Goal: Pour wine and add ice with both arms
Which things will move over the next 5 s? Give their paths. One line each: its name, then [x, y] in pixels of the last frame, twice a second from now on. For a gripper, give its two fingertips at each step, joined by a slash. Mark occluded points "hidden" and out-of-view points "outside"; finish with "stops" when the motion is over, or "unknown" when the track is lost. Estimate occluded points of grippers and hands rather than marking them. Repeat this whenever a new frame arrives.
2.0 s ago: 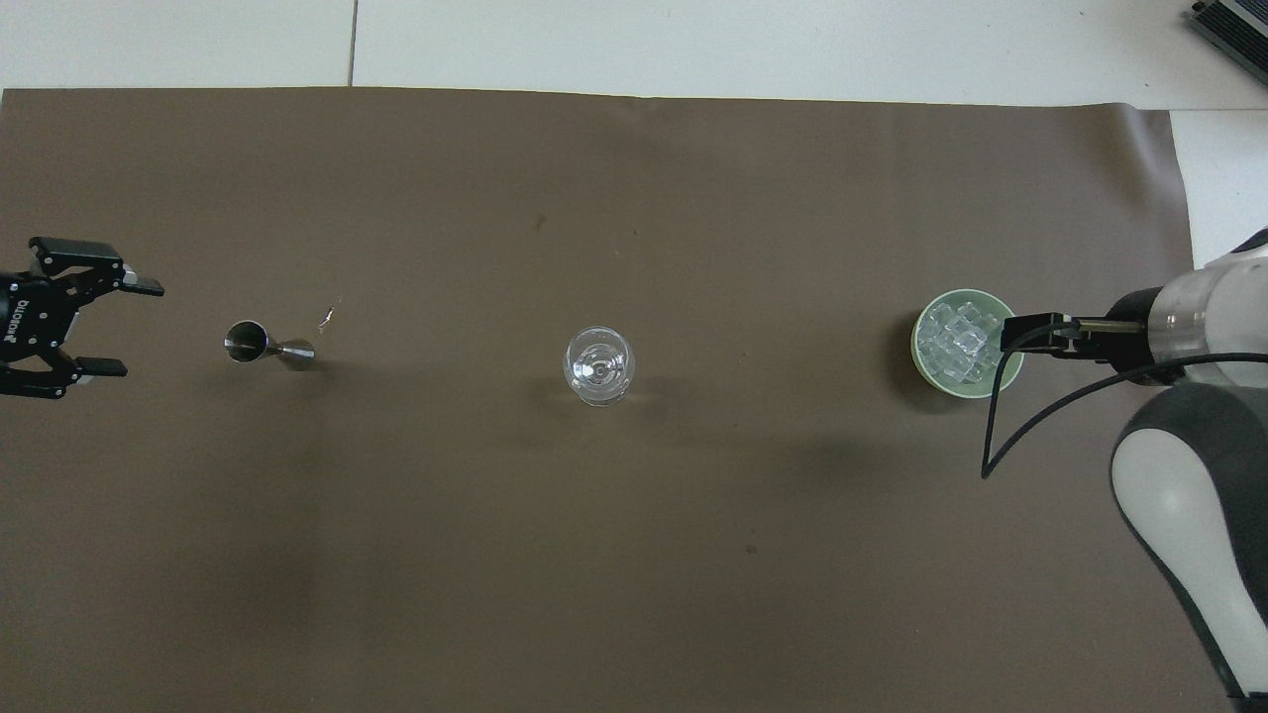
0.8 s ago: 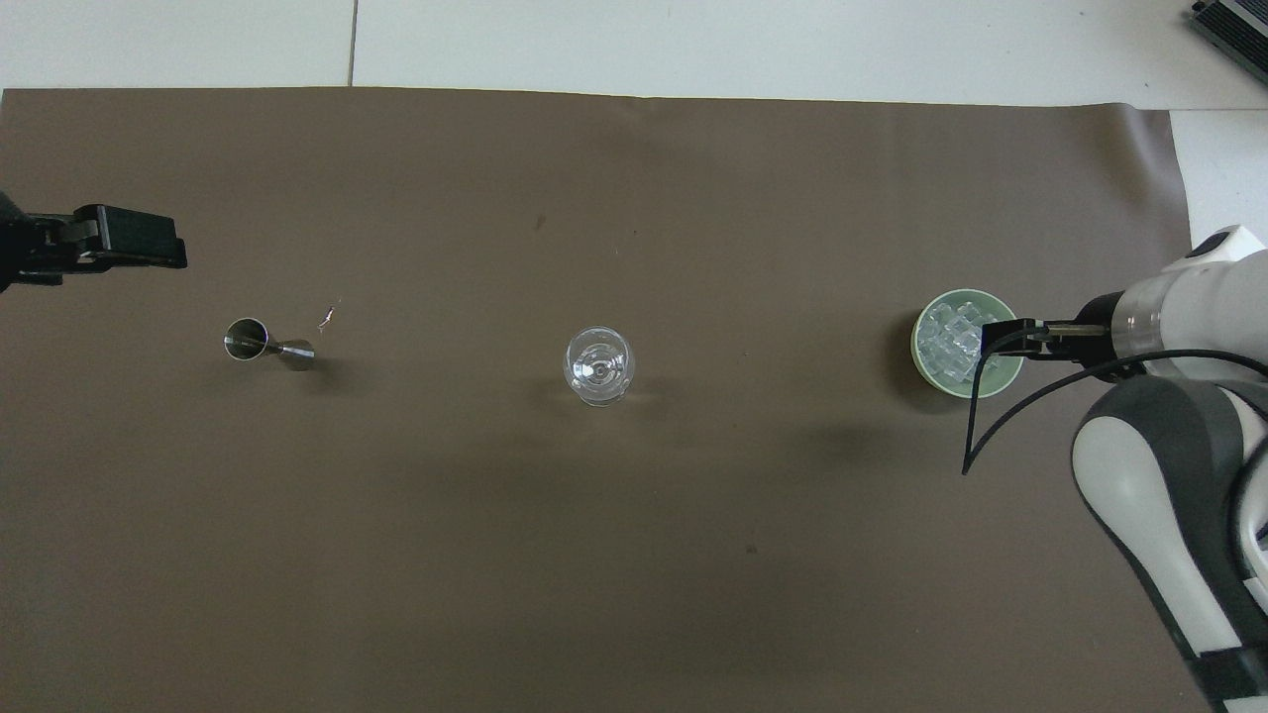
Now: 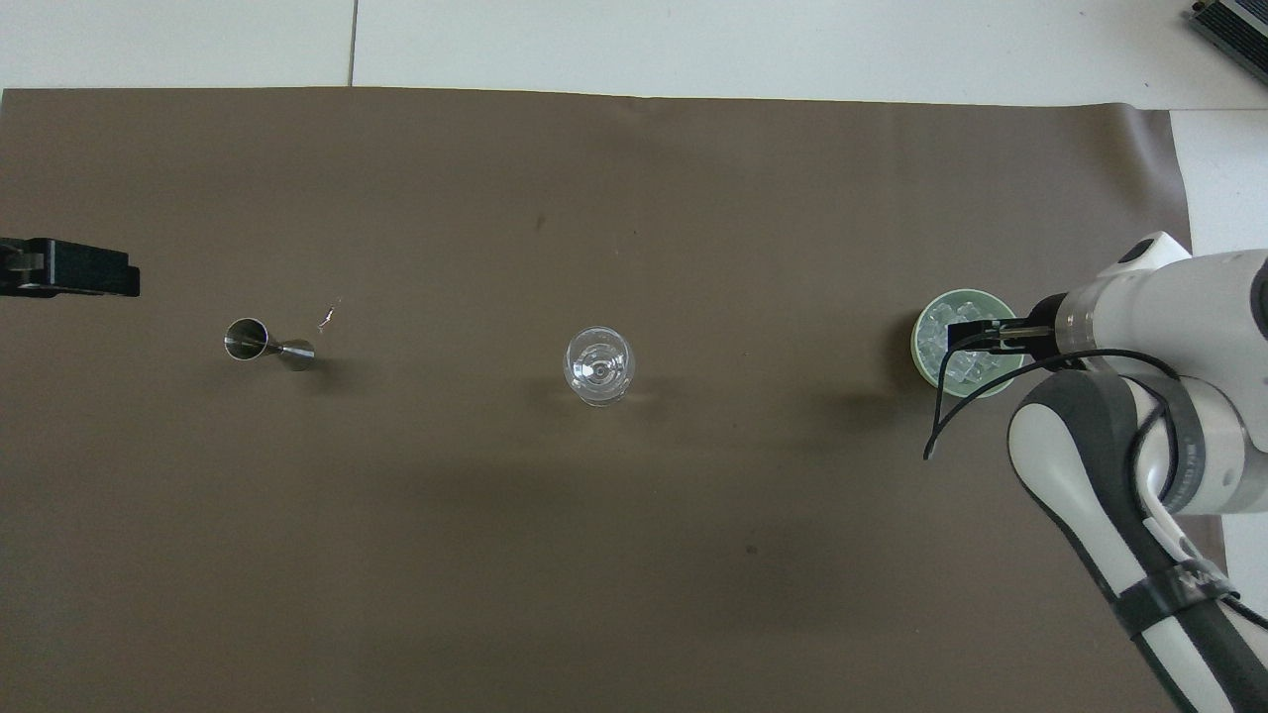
robot's left gripper: [117, 312]/outside [112, 323]/outside [120, 326]/outside [100, 318]/outside [76, 334]/outside [78, 345]/outside [80, 357]/outside [87, 364]/outside stops
robot's right gripper: [1015, 338]/[941, 340] [999, 343]/[939, 344] [990, 345]/[945, 345] [983, 345]/[951, 345] [980, 345]/[955, 346] [996, 342]/[970, 342] [978, 330]/[951, 329] [920, 320]/[889, 316] [786, 340]/[755, 332] [660, 340]/[630, 330] [616, 352]/[586, 343]

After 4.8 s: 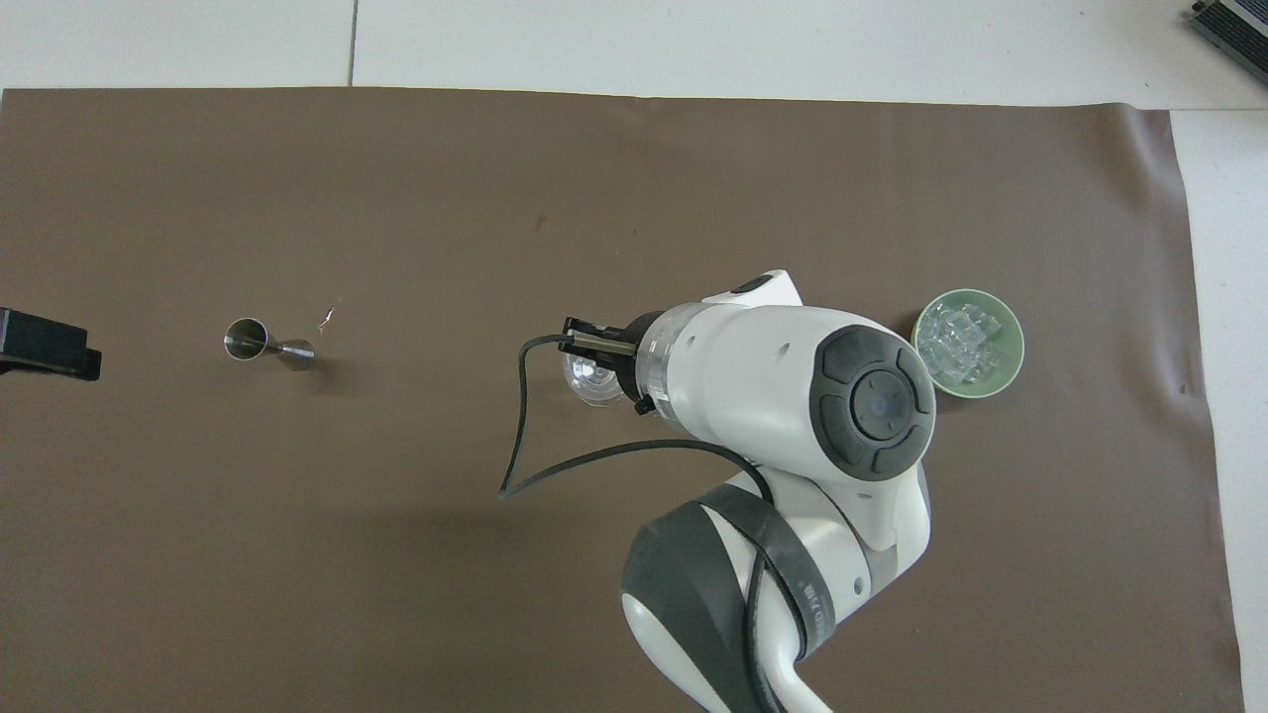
robot's left gripper: [87, 365]/outside [87, 365]/outside [87, 365]/outside [87, 365]/outside [87, 365]/outside [87, 365]/outside [103, 367]/outside [101, 381]/outside [90, 371]/outside [73, 337]/outside [111, 359]/outside
robot's right gripper: [617, 349]/[588, 341] [619, 358]/[590, 350] [607, 348]/[579, 340] [612, 351]/[571, 339] [628, 350]/[558, 324] [760, 306]/[674, 277] [932, 295]/[838, 273] [1079, 308]/[978, 288] [1250, 349]/[1137, 329] [1226, 355]/[1115, 338] [1221, 375]/[1108, 360]

